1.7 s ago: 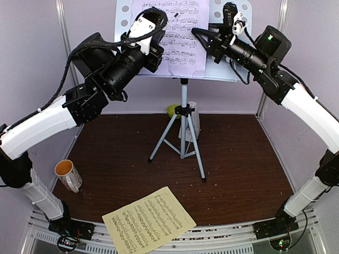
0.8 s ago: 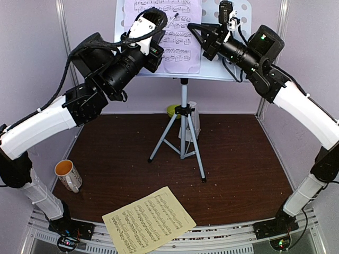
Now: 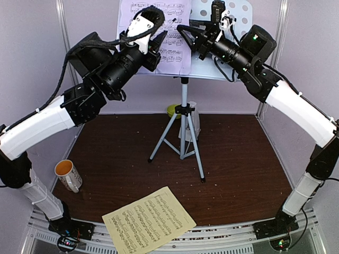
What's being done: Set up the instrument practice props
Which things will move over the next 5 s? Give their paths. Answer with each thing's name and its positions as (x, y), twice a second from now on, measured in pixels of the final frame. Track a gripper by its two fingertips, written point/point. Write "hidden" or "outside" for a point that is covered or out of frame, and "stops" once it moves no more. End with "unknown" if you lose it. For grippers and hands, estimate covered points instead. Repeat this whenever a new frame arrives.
yellow sheet music page: (148, 222) (148, 222) (148, 222) (148, 222) (148, 222) (148, 222) (148, 222) (148, 222) (148, 222) (162, 202) (163, 201)
robot's left gripper: (158, 28)/(166, 33) (141, 21)/(164, 35) (119, 39)/(142, 53) (115, 103)/(132, 116) (124, 158)/(137, 170) (130, 185)/(140, 195) (134, 192)/(143, 202) (131, 193)/(139, 201) (127, 189)/(137, 195) (121, 183)/(132, 186) (115, 190)/(126, 189)
robot's right gripper: (179, 27)/(186, 22) (178, 28)/(191, 18) (201, 21)/(217, 10) (211, 69)/(223, 55) (195, 153)/(203, 140) (177, 185)/(181, 178) (167, 193)/(171, 188) (163, 204)/(165, 200) (162, 203)/(163, 201) (177, 183)/(179, 182) (179, 182)/(180, 181)

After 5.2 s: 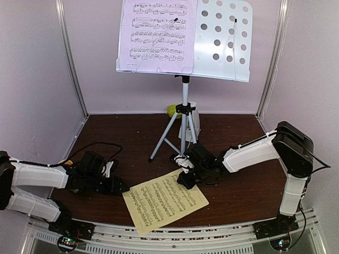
yellow sheet music page: (163, 201) (163, 201) (163, 200) (161, 198) (161, 195) (163, 190) (165, 184) (165, 183) stops
robot's left gripper: (121, 190)/(129, 189) (127, 192)/(131, 191) (126, 188)/(127, 188) (124, 184)/(125, 184) (125, 184)/(126, 184) (127, 179)/(127, 179) (126, 174)/(126, 174) (129, 176)/(129, 176) stops
robot's right gripper: (179, 182)/(180, 181) (179, 182)/(180, 181) (180, 184)/(184, 181) (180, 178)/(187, 171) (183, 175)/(190, 166) (184, 171)/(191, 160) (185, 158)/(192, 144) (188, 160)/(194, 143) (189, 159)/(195, 142) (191, 153)/(198, 134) (186, 149)/(190, 130)

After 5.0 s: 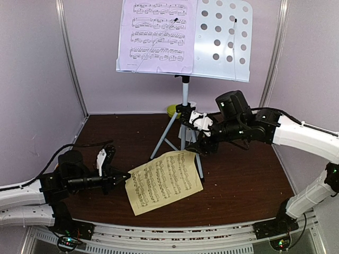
yellow sheet music page: (164, 180) (164, 180) (162, 179) (159, 175) (165, 152) (183, 103) (205, 72) (216, 49) (212, 27) (197, 24) (191, 22)
robot's left gripper: (130, 175)/(130, 175) (130, 175)/(130, 176) (131, 177)/(131, 177) (131, 170)/(131, 170) (108, 138)/(119, 156) (124, 127)/(135, 148) (160, 94)/(167, 114) (183, 55)/(184, 56) (184, 17)/(184, 17) (169, 12)/(169, 13) (169, 13)/(169, 13)
robot's right gripper: (186, 149)/(190, 130) (170, 158)/(169, 138) (160, 172)/(156, 153) (153, 169)/(151, 162) (161, 145)/(161, 145) (197, 98)/(197, 98) (229, 69)/(229, 69) (239, 41)/(239, 41) (239, 9)/(241, 9) (234, 8)/(240, 11) (244, 22)/(252, 28)

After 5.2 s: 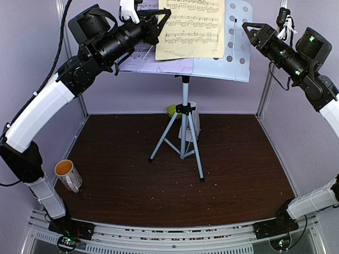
yellow sheet music page: (191, 22) (192, 24) (194, 24) (196, 23) (209, 26) (214, 29) (216, 36) stops
robot's left gripper: (169, 13)/(170, 13) (171, 14)/(171, 14) (171, 15)/(171, 16) (172, 14)/(173, 14) (189, 20)/(189, 20) (194, 21)/(194, 21) (190, 21)/(197, 25) (184, 23)/(194, 27) (182, 24)/(192, 29) (177, 31)/(181, 34) (173, 38)/(174, 39)
robot's right gripper: (244, 25)/(250, 31) (231, 31)/(235, 37) (230, 32)/(230, 32) stops

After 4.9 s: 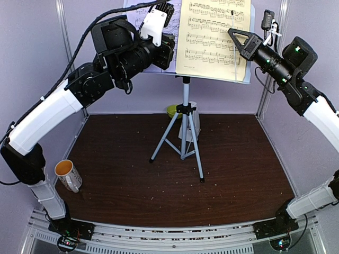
robot's left gripper: (173, 38)/(173, 38) (175, 41)/(175, 41) (174, 40)/(179, 43) (178, 43)/(179, 43) (174, 41)/(175, 42) (177, 44)/(181, 47) (178, 41)/(186, 46) (151, 27)/(163, 33) (153, 34)/(167, 41) (154, 33)/(167, 39) (151, 39)/(160, 43)

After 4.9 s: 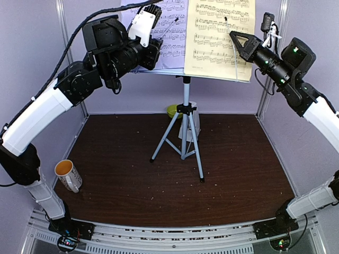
robot's left gripper: (151, 38)/(161, 42) (147, 42)/(159, 47) (147, 37)/(164, 46) (111, 33)/(132, 40) (84, 74)/(102, 74) (89, 92)/(105, 92) (97, 97)/(113, 98) (97, 98)/(112, 99) (98, 97)/(113, 97) (99, 98)/(114, 98) (96, 95)/(111, 95)
robot's right gripper: (232, 33)/(232, 34) (232, 33)/(234, 34) (236, 28)/(242, 31) (258, 28)/(267, 33) (267, 89)/(279, 92) (233, 115)/(247, 119) (199, 90)/(213, 89) (187, 99)/(199, 95) (185, 107)/(195, 101) (187, 112)/(195, 107) (199, 111)/(207, 107)

